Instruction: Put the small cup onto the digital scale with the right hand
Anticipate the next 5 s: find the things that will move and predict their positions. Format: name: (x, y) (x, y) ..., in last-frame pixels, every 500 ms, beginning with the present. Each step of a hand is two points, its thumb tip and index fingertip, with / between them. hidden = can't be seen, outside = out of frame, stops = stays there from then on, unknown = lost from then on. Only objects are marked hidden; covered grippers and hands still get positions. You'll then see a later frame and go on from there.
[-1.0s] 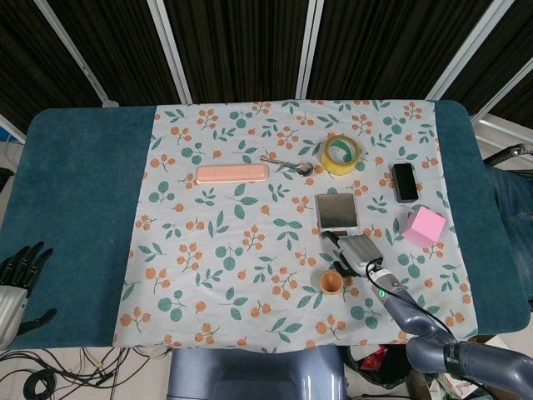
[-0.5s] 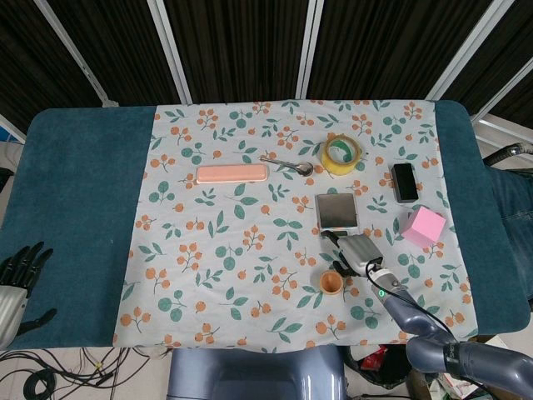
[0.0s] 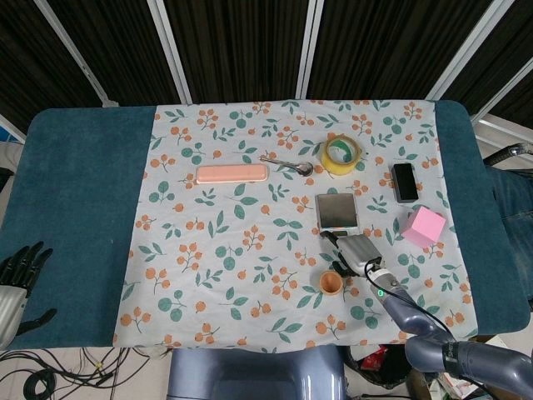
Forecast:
small orange cup: (331, 283) (331, 283) (331, 283) (331, 283) (331, 283) (331, 283) (331, 283) (331, 284) (334, 271) (347, 224) (347, 206)
right robot hand: (334, 262)/(321, 234) (336, 262)/(322, 234) (337, 262)/(325, 233) (337, 262)/(325, 234) (341, 252)/(332, 216) (340, 274)/(329, 229) (334, 294)/(318, 246) (328, 300)/(313, 258) (331, 284)/(323, 258) (341, 237)/(337, 212) (342, 217)/(338, 190)

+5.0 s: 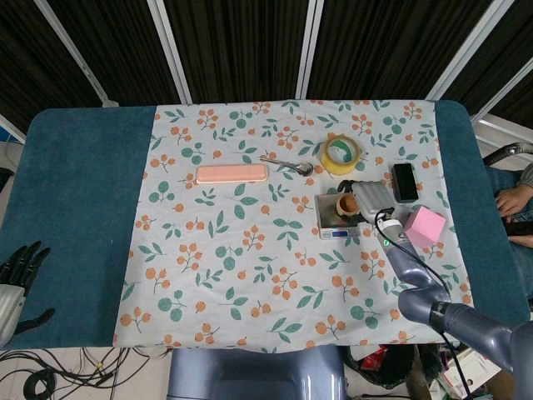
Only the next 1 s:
right robot hand: (342, 217)/(338, 190) (341, 225)/(335, 184) (351, 213)/(349, 162)

